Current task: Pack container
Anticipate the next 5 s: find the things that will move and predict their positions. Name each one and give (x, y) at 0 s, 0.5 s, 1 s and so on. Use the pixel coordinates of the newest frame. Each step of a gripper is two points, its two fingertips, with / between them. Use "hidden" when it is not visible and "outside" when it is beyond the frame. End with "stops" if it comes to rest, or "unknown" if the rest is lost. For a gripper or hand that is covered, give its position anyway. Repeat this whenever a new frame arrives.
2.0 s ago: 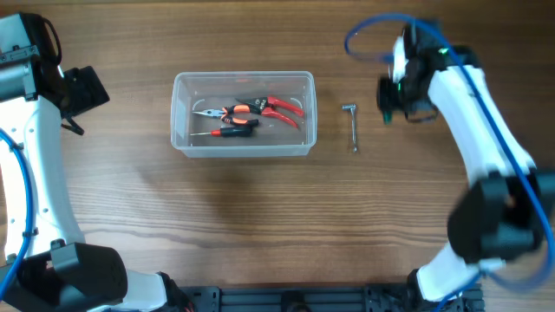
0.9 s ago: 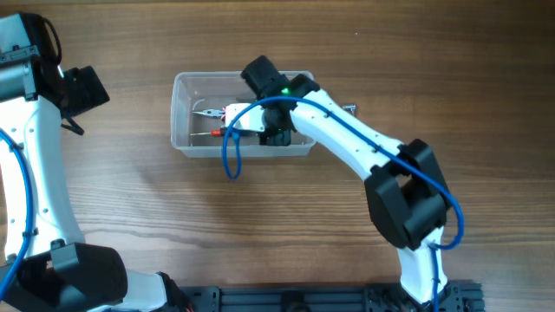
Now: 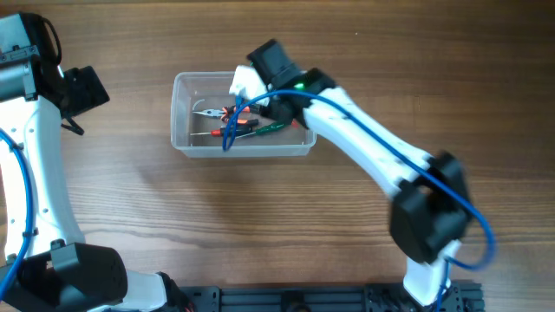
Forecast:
silver L-shaped socket wrench: hidden (352, 127) (352, 127) (352, 127) (356, 127) (362, 103) hidden hidden hidden hidden hidden
robot's right gripper: (272, 101)/(278, 82) (357, 72)/(386, 68) (351, 125)/(375, 129) (353, 130)/(364, 131) (357, 128)/(358, 128) (361, 96)/(361, 96) (233, 106)/(233, 105) (226, 134)/(226, 134) (229, 138)/(228, 138) (219, 135)/(219, 135) (218, 137)/(218, 136)

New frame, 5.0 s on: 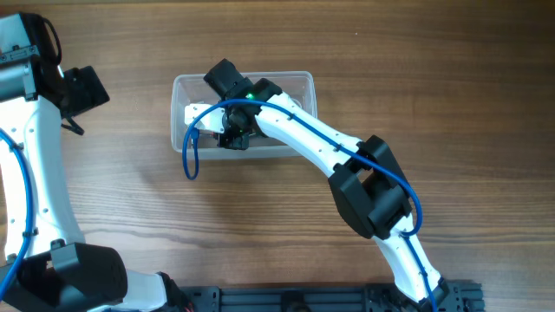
robot's right gripper: (218, 137)/(218, 136) (225, 139)/(225, 139) (228, 146)/(228, 137) (228, 116)/(237, 94) (274, 59)/(304, 25) (374, 69)/(453, 35) (476, 104)/outside (474, 106)/outside outside (437, 160)/(488, 172) (397, 168)/(431, 180)

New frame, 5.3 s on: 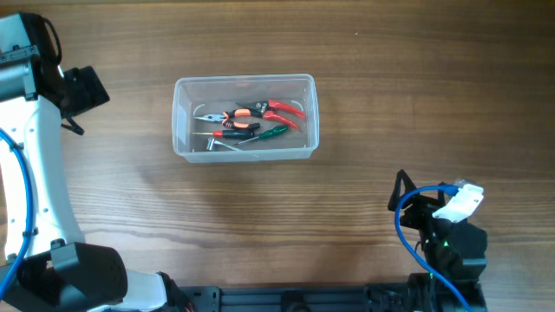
robot's left gripper: (43, 116)/(93, 96) (43, 116)/(93, 96) (43, 116)/(93, 96) (42, 116)/(93, 95) (12, 120)/(81, 95) (58, 149)/(122, 133) (134, 166)/(176, 158) (137, 181)/(176, 169) (128, 184)/(167, 169) stops

